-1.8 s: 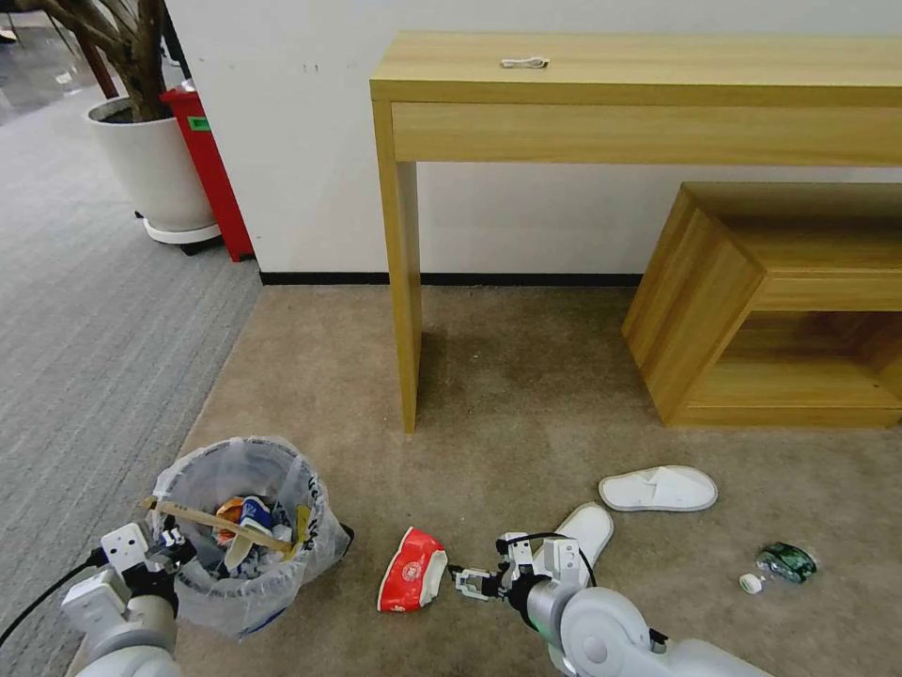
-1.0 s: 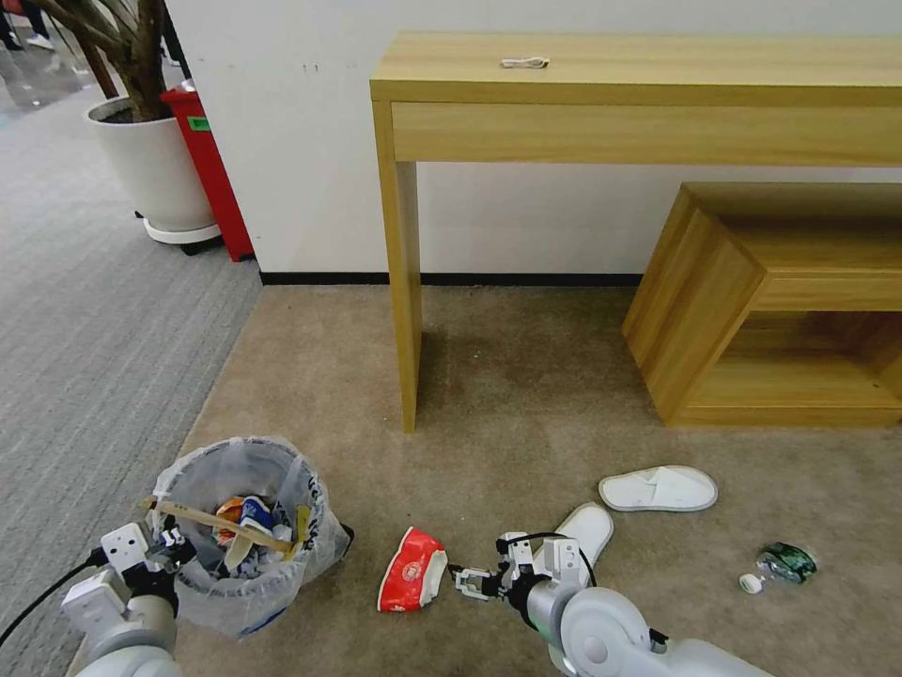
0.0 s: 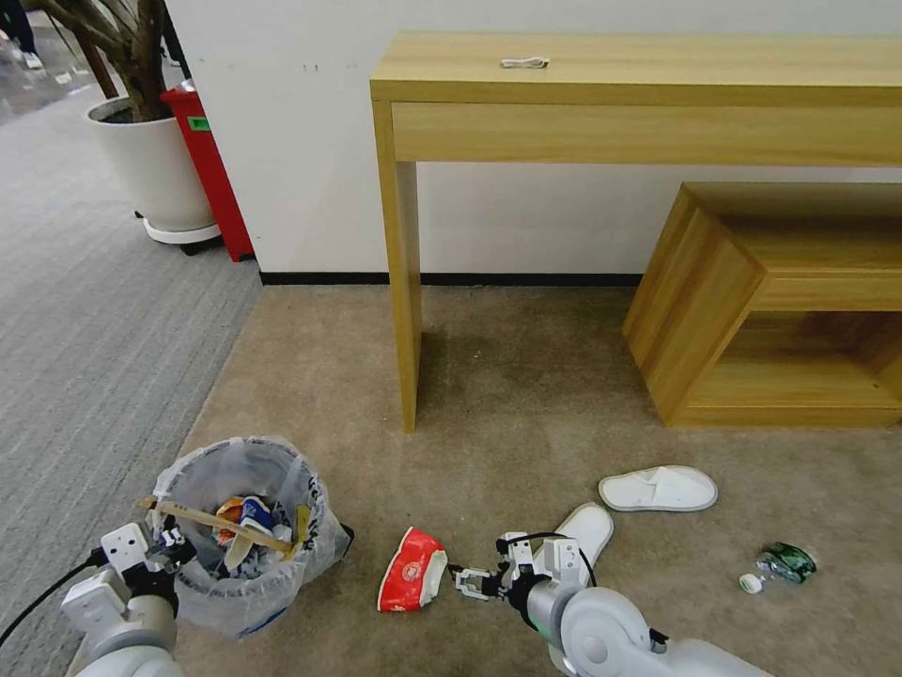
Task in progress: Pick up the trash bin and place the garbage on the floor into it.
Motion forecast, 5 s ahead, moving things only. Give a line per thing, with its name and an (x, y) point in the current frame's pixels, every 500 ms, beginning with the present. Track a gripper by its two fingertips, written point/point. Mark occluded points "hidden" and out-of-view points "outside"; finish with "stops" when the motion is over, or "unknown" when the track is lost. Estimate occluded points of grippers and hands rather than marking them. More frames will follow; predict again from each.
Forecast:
trash bin with plastic liner: (248, 536) (244, 537) (241, 536) (239, 532) (237, 534) (235, 537) stops
robot's left gripper: (172, 518)/(172, 518) (172, 518)/(172, 518) (163, 517)/(164, 516) (159, 513)/(160, 512) (160, 516)/(160, 516) (156, 521)/(157, 521) stops
robot's right gripper: (501, 566)/(451, 567) (501, 566)/(451, 567) (483, 485)/(436, 489) (475, 469)/(430, 469) (482, 501)/(434, 498) (479, 537)/(431, 534) (455, 556)/(407, 551) (440, 567)/(391, 564) (440, 573)/(391, 572) (437, 572)/(395, 573) (443, 564)/(402, 566)

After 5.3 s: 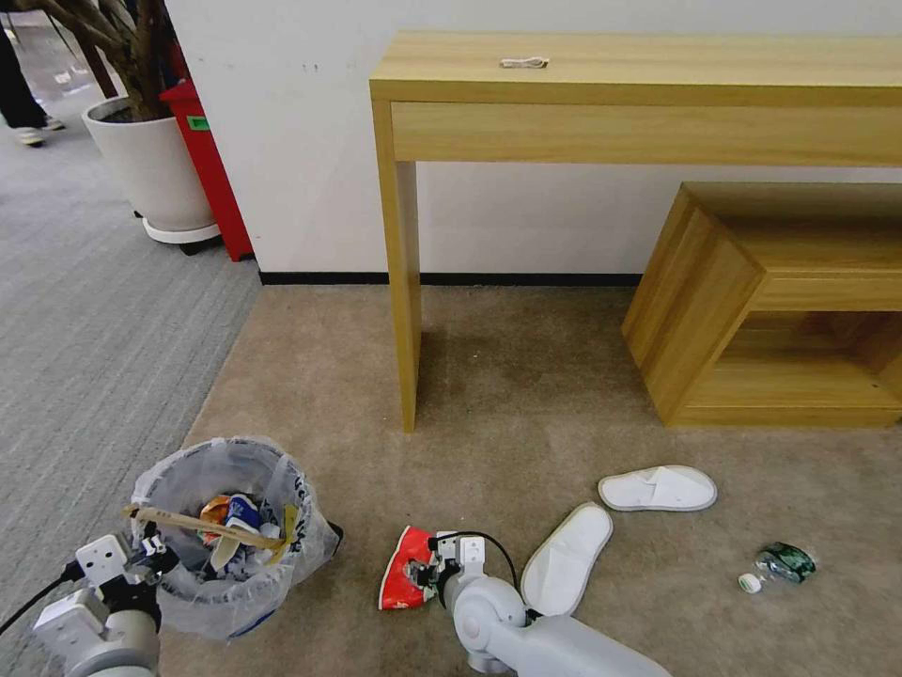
trash bin with plastic liner: (231, 537) (234, 536) (235, 538) (239, 538) (250, 528) (260, 521) (263, 520) (267, 521) (277, 526) (286, 530) (290, 535)
crushed red paper cup: (413, 570) (418, 569) (438, 554) (449, 507) (426, 440) (375, 400) (325, 444) (315, 486) (305, 501) (296, 509) (299, 498)
robot's left gripper: (152, 523)/(153, 523) (155, 521)/(156, 521) (157, 524)/(158, 524) (159, 527)/(159, 527) (170, 500)/(170, 500) (186, 503)/(186, 502) (185, 499)/(186, 499) (191, 501)/(192, 500) (201, 505)/(201, 505) (209, 509)/(210, 509) (210, 510)/(211, 510)
robot's right gripper: (441, 560)/(410, 561) (431, 561)/(427, 561) (453, 544)/(453, 544) (462, 495)/(462, 495) (446, 435)/(446, 435) (388, 367)/(388, 367) (339, 436)/(339, 436) (335, 472)/(335, 472) (326, 487)/(326, 487) (309, 480)/(309, 480) (326, 468)/(294, 489)

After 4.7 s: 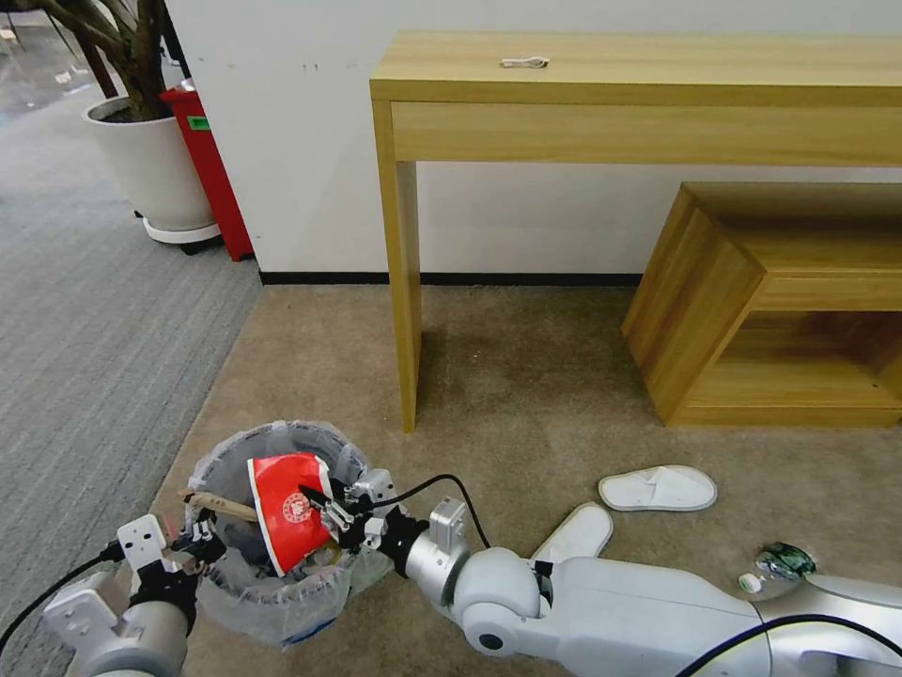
crushed red paper cup: (292, 509) (306, 488) (309, 522) (307, 526) (310, 524) stops
robot's left gripper: (212, 508)/(212, 508) (211, 513)/(212, 513) (209, 517)/(209, 517) (210, 522)/(211, 521) (215, 522)/(216, 522) (217, 520)/(218, 519) (227, 521)/(227, 521) (219, 520)/(220, 520) stops
robot's right gripper: (318, 480)/(304, 490) (340, 442)/(294, 469) (382, 419)/(326, 445) (473, 432)/(417, 434) (552, 496)/(495, 492) (597, 543)/(540, 538) (613, 575)/(556, 568) (589, 570)/(536, 563) (592, 571)/(544, 565) (594, 567)/(546, 561) (601, 571)/(555, 566)

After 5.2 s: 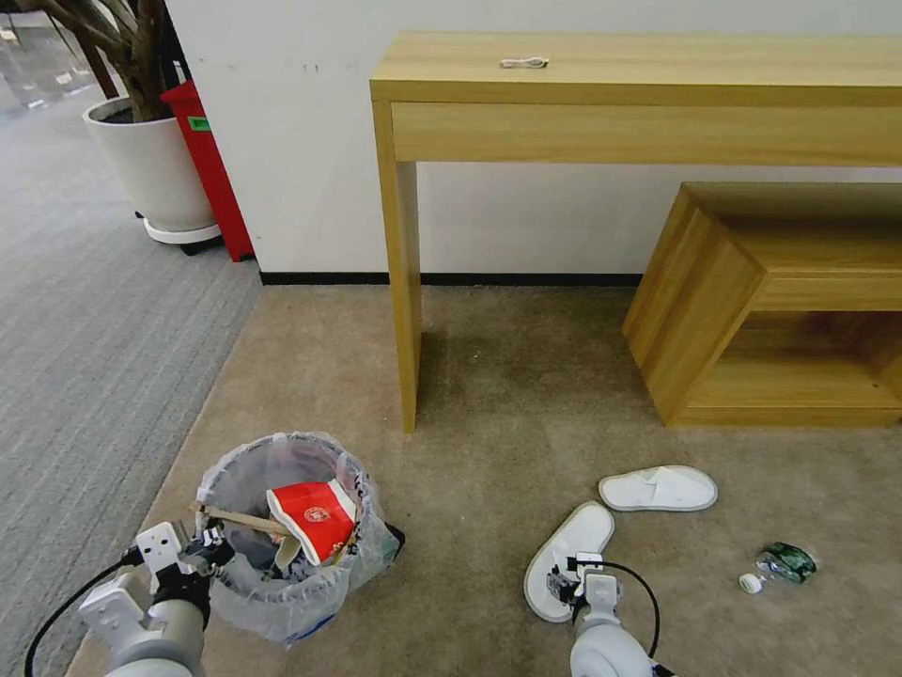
white slipper: (568, 561) (569, 561) (568, 561) (568, 561) (568, 561) (572, 557) (573, 554) (572, 539) (550, 494) (487, 412) (413, 362)
robot's right gripper: (603, 572)/(557, 567) (591, 569)/(553, 566) (586, 566)/(547, 564) (588, 572)/(549, 571) (585, 577)/(546, 576) (575, 574)/(563, 574) (575, 574)/(574, 574) (576, 567)/(576, 567) (560, 515)/(560, 515) (499, 437)/(499, 437) (424, 396)/(424, 397)

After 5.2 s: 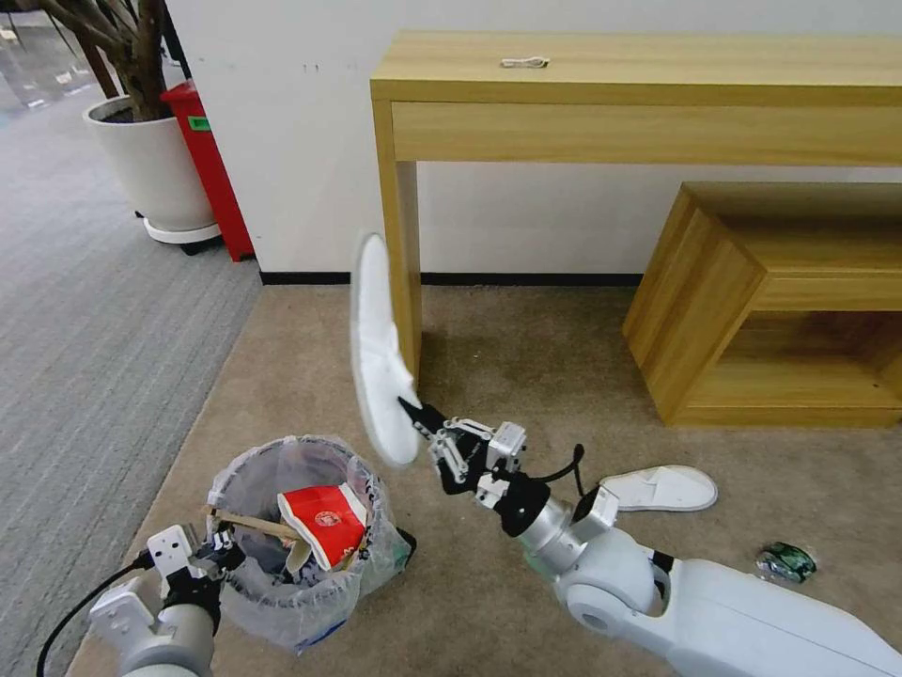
white slipper: (383, 354) (342, 412) (300, 470) (300, 476) (299, 483) (300, 488) (303, 493) (305, 497) (303, 503) stops
robot's right gripper: (399, 402)/(399, 403) (353, 459)/(353, 459) (330, 509)/(329, 509) (331, 507)/(331, 507) (335, 508)/(332, 512) (350, 475)/(326, 517) (378, 434)/(334, 494) (433, 390)/(384, 432) (564, 397)/(511, 406) (636, 409)/(576, 415) (655, 423)/(594, 428)

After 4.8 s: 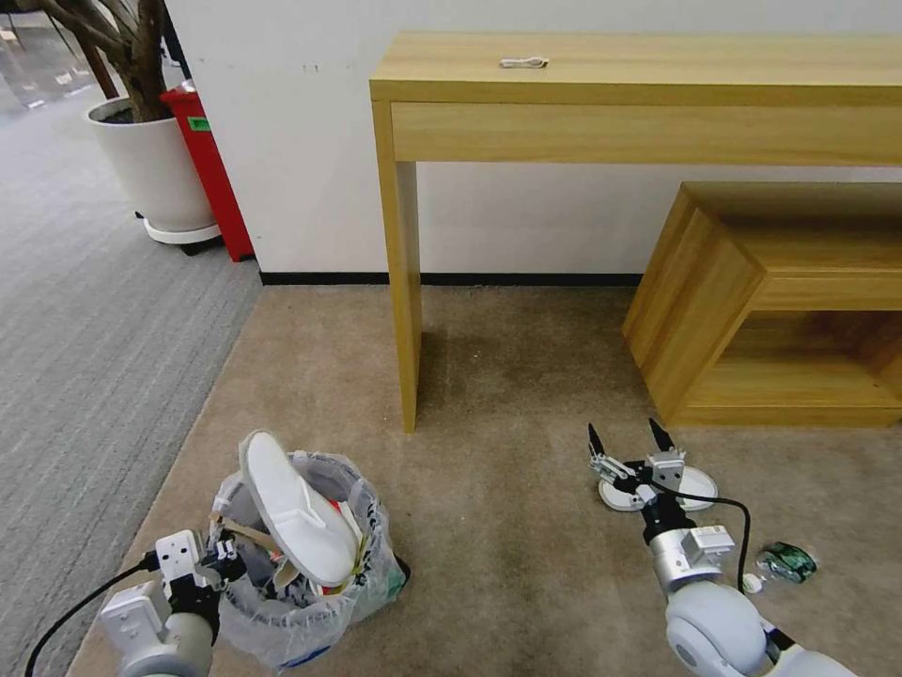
trash bin with plastic liner: (306, 559) (306, 552) (307, 546) (307, 544) (306, 544) (306, 543) (304, 541) (302, 538) (300, 537) (302, 537) (311, 540)
crushed red paper cup: (321, 543) (322, 537) (323, 531) (322, 530) (321, 529) (320, 528) (318, 525) (316, 522) (315, 521) (318, 522) (327, 525)
white slipper: (299, 511) (299, 505) (300, 499) (299, 497) (298, 496) (296, 495) (295, 493) (293, 491) (292, 490) (294, 490) (303, 491)
robot's left gripper: (230, 527)/(230, 527) (231, 519)/(232, 519) (232, 513)/(233, 513) (232, 514)/(232, 514) (232, 515)/(233, 514) (230, 514)/(231, 513) (229, 511)/(230, 511) (228, 510)/(228, 510) (224, 508)/(225, 508) (224, 510)/(225, 510) (241, 512)/(242, 512)
robot's right gripper: (652, 422)/(591, 427) (662, 425)/(601, 426) (688, 422)/(625, 420) (685, 424)/(621, 423) (681, 419)/(617, 420) (674, 416)/(611, 417) (671, 415)/(609, 416) (672, 418)/(610, 419) (676, 420)/(614, 421) (677, 424)/(614, 425) (671, 428)/(608, 431)

